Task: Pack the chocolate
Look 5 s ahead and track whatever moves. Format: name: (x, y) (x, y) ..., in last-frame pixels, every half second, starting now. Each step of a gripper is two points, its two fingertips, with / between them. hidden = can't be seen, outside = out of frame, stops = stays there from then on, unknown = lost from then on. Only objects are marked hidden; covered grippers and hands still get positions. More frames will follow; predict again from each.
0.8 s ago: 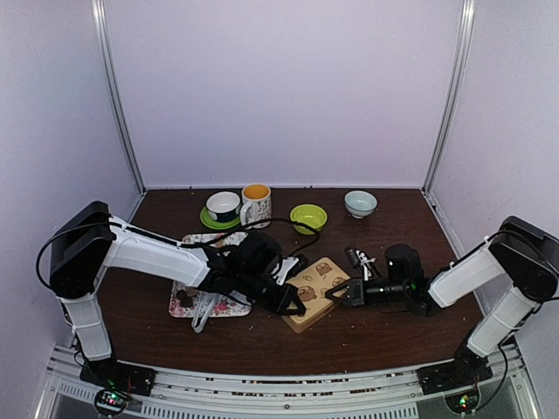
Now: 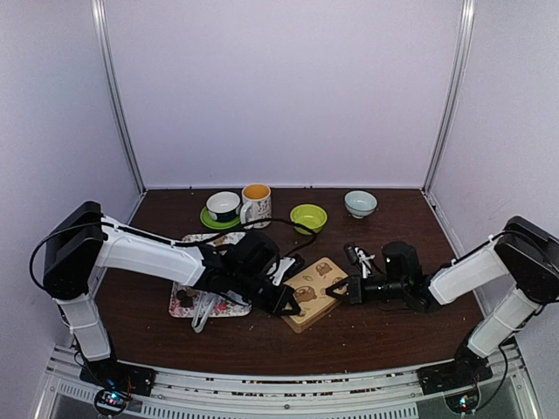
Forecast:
tan tin box with bear pictures: (312, 294) (312, 294) (311, 294) (305, 287) (297, 278) stops
robot's left gripper: (298, 312)/(299, 312) (270, 271)/(270, 271) (209, 255)/(213, 255) (172, 246)/(184, 246) (139, 243)/(171, 241) (134, 230)/(166, 233) (124, 222)/(158, 227) (109, 230)/(143, 235) (111, 235)/(143, 240) (108, 220)/(140, 224) (112, 226)/(143, 228)
robot's right gripper: (327, 291)/(327, 291) (334, 293)/(334, 293) (358, 307)/(358, 307) (326, 274)/(326, 274) (353, 230)/(353, 230) (387, 210)/(396, 210) (392, 219)/(422, 211) (408, 216)/(440, 211) (408, 229)/(439, 224) (415, 223)/(445, 222) (416, 220)/(446, 219)

